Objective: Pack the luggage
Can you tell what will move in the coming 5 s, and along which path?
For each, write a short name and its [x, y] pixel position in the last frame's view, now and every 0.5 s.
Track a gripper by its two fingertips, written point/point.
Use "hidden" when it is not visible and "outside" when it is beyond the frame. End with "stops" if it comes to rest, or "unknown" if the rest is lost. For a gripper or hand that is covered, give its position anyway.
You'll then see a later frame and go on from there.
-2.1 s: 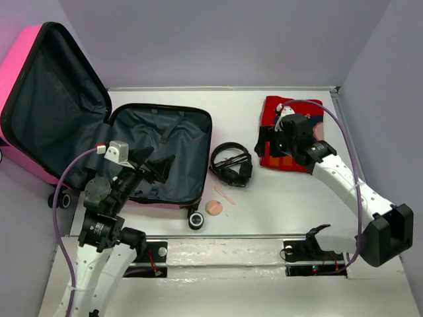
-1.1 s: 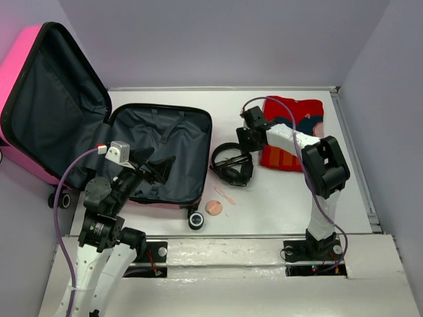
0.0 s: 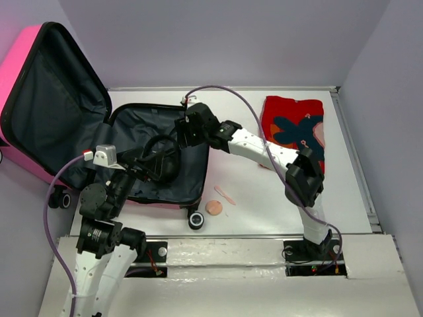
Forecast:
thin pink cosmetic stick: [225, 195] [225, 195] hidden hidden hidden hidden [130, 147] stops
round peach powder puff: [214, 207] [214, 207] [214, 207] [214, 207] [214, 207] [214, 207] [213, 207] [216, 203] [211, 183] [142, 149] [128, 156]
robot's left gripper: [143, 146]/[163, 149] [143, 147]/[163, 150] [144, 147]/[164, 150] [145, 147]/[165, 150] [145, 147]/[165, 150] [144, 147]/[164, 150] [144, 147]/[164, 151] [144, 147]/[164, 150] [145, 147]/[164, 150] [145, 147]/[164, 149] [159, 148]/[170, 149]
robot's right gripper: [180, 138]/[193, 134] [225, 171]/[232, 168] [228, 199]/[238, 193] [225, 190]/[227, 189] [237, 182]/[238, 182] [174, 148]/[192, 140] [223, 199]/[235, 193] [217, 204]/[219, 203] [232, 188]/[232, 188] [207, 147]/[221, 141] [271, 148]/[284, 148]

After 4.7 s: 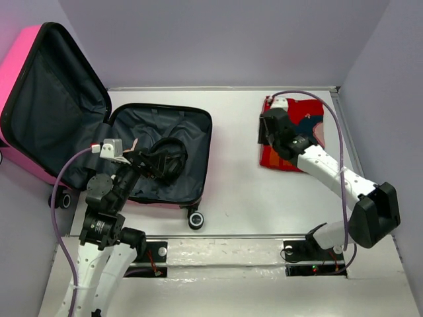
red patterned sweater: [293, 135] [293, 135] [274, 148] [273, 149] [272, 150] [272, 151] [272, 151] [273, 144] [220, 134] [160, 141] [158, 148]
robot's left gripper: [148, 148]/[166, 149] [168, 148]/[176, 149] [190, 153]/[200, 154] [229, 161]/[248, 166] [235, 160]/[255, 165] [231, 163]/[249, 168] [245, 165]/[252, 166] [249, 161]/[250, 162] [205, 114]/[207, 113] [112, 138]/[131, 124] [67, 163]/[87, 143]
robot's right gripper: [258, 134]/[264, 134] [271, 153]/[280, 153] [250, 163]/[258, 164] [282, 140]/[296, 146] [296, 142]/[309, 153] [295, 130]/[307, 142] [292, 128]/[296, 133] [290, 121]/[291, 121] [242, 90]/[242, 91] [170, 117]/[180, 118] [187, 122]/[198, 119]

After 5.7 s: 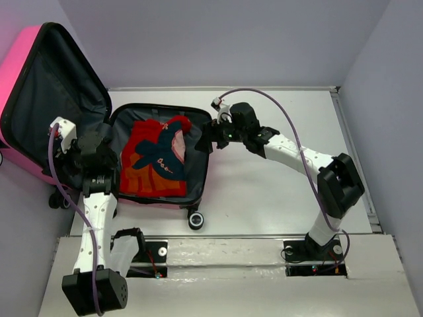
pink suitcase: [103, 128] [105, 128] [126, 130] [158, 136] [178, 141] [188, 144] [188, 144] [192, 139] [197, 136] [204, 134] [209, 132]
red patterned sweater: [155, 158] [155, 158] [157, 156] [168, 155] [185, 156] [194, 156] [194, 156] [198, 149] hidden hidden hidden
robot's left gripper: [41, 171]/[54, 155] [37, 167]/[40, 164] [86, 148]/[86, 148] [182, 168]/[204, 177] [160, 96]/[186, 92] [138, 55]/[157, 47] [138, 72]/[153, 65] [154, 91]/[167, 87] [136, 119]/[149, 112] [155, 130]/[171, 124] [138, 88]/[157, 78]
robot's right gripper: [195, 147]/[208, 140] [203, 149]/[216, 145] [211, 142]/[212, 142] [230, 136]/[232, 136] [240, 127]/[256, 128] [213, 130]/[213, 130] [227, 207]/[227, 207] [242, 177]/[242, 177] [262, 138]/[263, 139] [244, 96]/[255, 97] [246, 111]/[261, 109]

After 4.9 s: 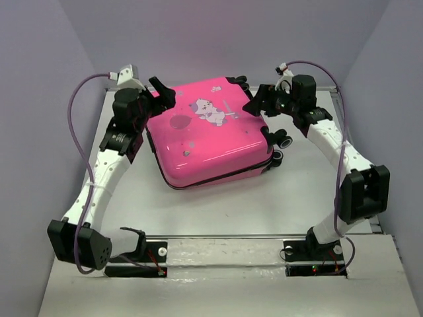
pink suitcase: [209, 132] [209, 132] [209, 133] [208, 139] [208, 144] [206, 148] stops
robot's left gripper: [152, 98]/[172, 90] [140, 83]/[155, 73] [170, 81]/[182, 76] [154, 97]/[166, 89] [156, 122]/[168, 113] [144, 80]/[162, 69] [161, 96]/[173, 87] [175, 96]/[183, 87] [176, 84]/[176, 84] [165, 46]/[179, 40] [165, 98]/[180, 93]
robot's right gripper: [243, 107]/[257, 106] [263, 136]/[263, 136] [260, 167]/[260, 167] [261, 147]/[261, 147] [262, 126]/[275, 128] [263, 121]/[281, 123] [262, 124]/[280, 126] [260, 127]/[277, 129] [259, 125]/[275, 127] [256, 125]/[272, 128] [256, 125]/[272, 128]

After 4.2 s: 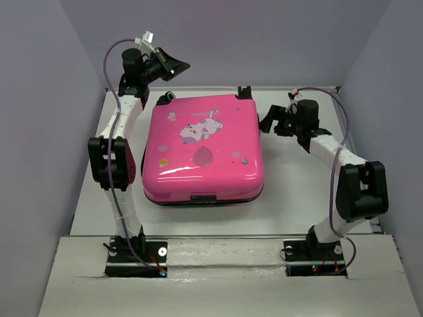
pink suitcase: [204, 149] [204, 149] [204, 149] [204, 149] [204, 147] [201, 138] [197, 143] [194, 146] [194, 146] [194, 146] [192, 143]
robot's left gripper: [187, 64]/[187, 64] [153, 72]/[170, 65] [168, 99]/[183, 94] [170, 95]/[180, 91] [164, 78]/[175, 72] [164, 57]/[174, 49] [153, 82]/[162, 75] [132, 81]/[147, 70] [186, 97]/[187, 97] [149, 99]/[159, 97] [119, 105]/[137, 101]
robot's right gripper: [257, 125]/[272, 128] [256, 125]/[272, 128] [256, 126]/[271, 128] [256, 126]/[271, 128] [256, 125]/[271, 127] [253, 131]/[269, 134] [251, 132]/[266, 135] [260, 130]/[265, 130] [239, 159]/[239, 159] [175, 210]/[175, 210] [156, 198]/[156, 198]

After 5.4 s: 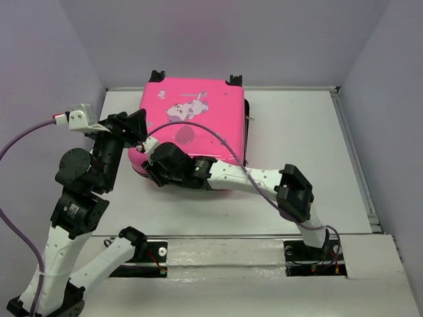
robot's left gripper: [128, 111]/[145, 108] [177, 154]/[185, 153] [200, 180]/[203, 180] [207, 183]/[210, 183] [209, 183]/[212, 183] [211, 183]/[214, 183] [214, 178]/[219, 178] [219, 174]/[225, 175] [205, 157]/[224, 160] [121, 115]/[139, 104] [131, 128]/[143, 115]
robot's right gripper: [151, 174]/[156, 169] [229, 146]/[229, 146] [253, 157]/[258, 155] [244, 166]/[248, 162] [243, 164]/[247, 160] [243, 162]/[245, 159] [243, 162]/[243, 162] [232, 185]/[232, 185] [219, 183]/[219, 183] stops

